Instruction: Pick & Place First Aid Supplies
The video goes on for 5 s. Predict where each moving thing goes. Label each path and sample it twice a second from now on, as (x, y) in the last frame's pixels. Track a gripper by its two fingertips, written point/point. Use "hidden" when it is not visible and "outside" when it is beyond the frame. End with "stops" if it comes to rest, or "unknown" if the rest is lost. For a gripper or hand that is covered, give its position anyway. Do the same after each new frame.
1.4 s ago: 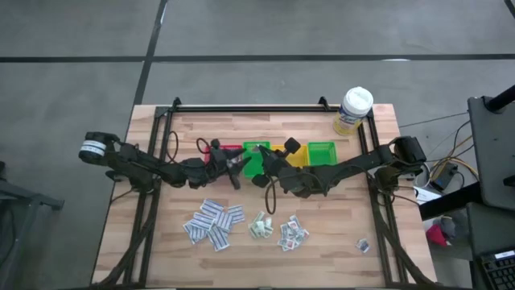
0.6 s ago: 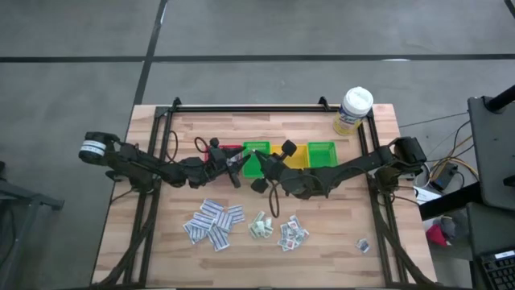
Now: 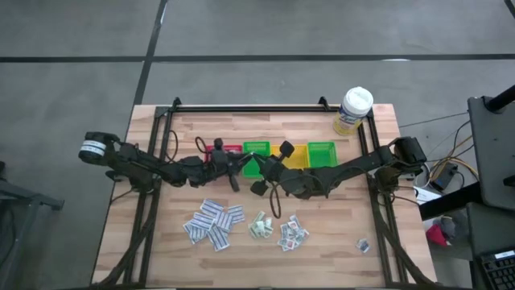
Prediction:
blue and white wipe packet: (250, 154) (242, 154) (233, 154) (226, 155) (224, 158) (223, 161) stops
robot's left gripper: (251, 155)/(252, 157) (247, 153)/(247, 153) (229, 153)/(229, 153) (229, 157)/(229, 157) (233, 160)/(233, 160) (229, 159)/(229, 159) (228, 157)/(229, 157) (226, 151)/(231, 154) (230, 148)/(235, 153) (234, 159)/(236, 166) (228, 163)/(229, 171)
robot's right gripper: (253, 154)/(253, 153) (256, 157)/(256, 156) (275, 164)/(275, 164) (295, 180)/(295, 180) (310, 193)/(310, 193) (321, 186)/(321, 186) (329, 179)/(329, 178) (328, 180)/(328, 180) (329, 186)/(329, 186) (338, 210)/(337, 210) (348, 232)/(347, 232)

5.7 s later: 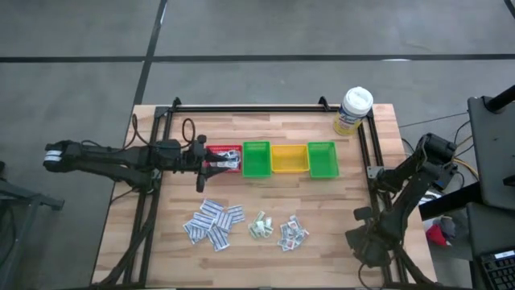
blue and white wipe packet: hidden hidden hidden hidden hidden hidden (320, 221) (305, 205) (290, 176) (278, 168) (276, 165)
robot's left gripper: (227, 159)/(228, 167) (227, 160)/(228, 167) (227, 160)/(228, 167) (227, 160)/(228, 168) (227, 160)/(228, 168) (227, 160)/(228, 168) (227, 160)/(228, 168) (237, 162)/(237, 169) (246, 163)/(247, 170) (258, 170)/(258, 178) (272, 166)/(272, 174)
robot's right gripper: (367, 240)/(366, 240) (365, 239)/(365, 239) (364, 244)/(363, 240) (363, 241)/(362, 236) (364, 241)/(363, 235) (354, 233)/(354, 233) (335, 222)/(335, 222) (305, 200)/(305, 200) (294, 172)/(294, 172) (280, 165)/(280, 165) (281, 160)/(281, 160)

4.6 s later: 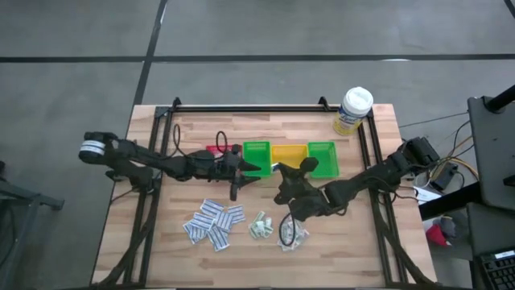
robot's left gripper: (261, 170)/(261, 178) (272, 163)/(273, 171) (270, 157)/(273, 165) (271, 157)/(273, 164) (271, 161)/(273, 168) (269, 160)/(271, 168) (273, 160)/(274, 168) (276, 160)/(277, 166) (274, 165)/(274, 165) (242, 150)/(242, 150) (226, 155)/(226, 155)
robot's right gripper: (280, 163)/(280, 163) (281, 159)/(281, 159) (282, 159)/(282, 159) (281, 159)/(281, 159) (282, 158)/(282, 158) (282, 158)/(282, 158) (281, 159)/(281, 159) (280, 159)/(280, 159) (279, 162)/(279, 162) (288, 170)/(288, 170) (290, 182)/(290, 182)

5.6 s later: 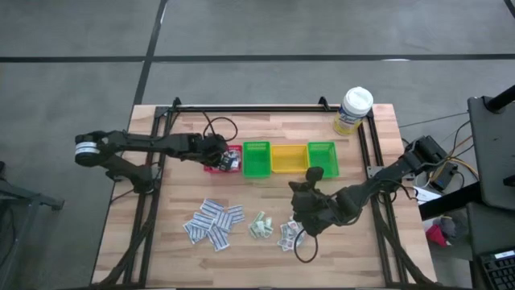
robot's left gripper: (220, 160)/(220, 160) (218, 158)/(221, 159) (211, 151)/(216, 154) (211, 156)/(215, 161) (223, 177)/(224, 184) (222, 189)/(222, 196) (216, 185)/(215, 193) (212, 185)/(212, 193) stops
robot's right gripper: (290, 182)/(290, 182) (290, 182)/(290, 182) (289, 182)/(289, 182) (289, 182)/(289, 182) (289, 204)/(289, 204) (279, 212)/(279, 212) (271, 211)/(271, 210) (265, 214)/(265, 214) (262, 216)/(262, 215) stops

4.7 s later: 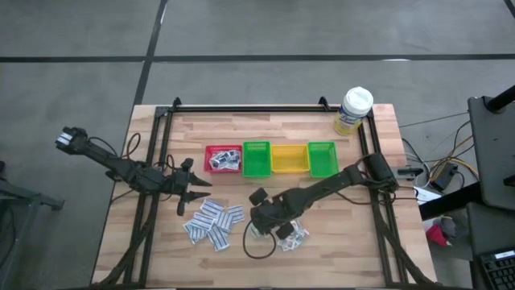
robot's right gripper: (264, 218)/(261, 214) (264, 220)/(261, 216) (263, 215)/(260, 211) (261, 212)/(260, 211) (261, 214)/(259, 211) (260, 215)/(256, 211) (259, 217)/(256, 212) (260, 217)/(257, 212) (265, 209)/(263, 204) (275, 209)/(273, 204) (276, 208)/(275, 205)

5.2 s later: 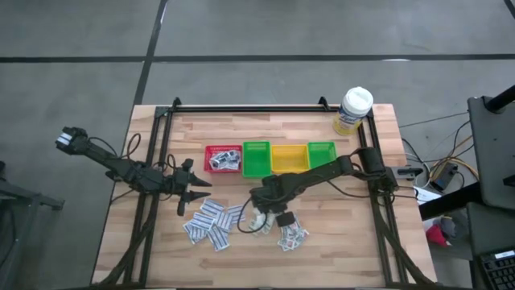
robot's left gripper: (211, 186)/(210, 194) (213, 187)/(212, 194) (218, 190)/(217, 197) (218, 191)/(218, 199) (219, 191)/(218, 199) (219, 191)/(218, 198) (219, 191)/(218, 198) (219, 191)/(218, 198) (219, 193)/(218, 201) (236, 202)/(236, 210) (247, 199)/(248, 207)
robot's right gripper: (276, 207)/(275, 205) (275, 205)/(275, 205) (284, 201)/(284, 201) (297, 174)/(297, 174) (314, 158)/(314, 158) (328, 156)/(328, 156) (324, 164)/(324, 164) (322, 166)/(325, 163) (313, 173)/(315, 168) (307, 183)/(307, 179) (313, 179)/(313, 176)

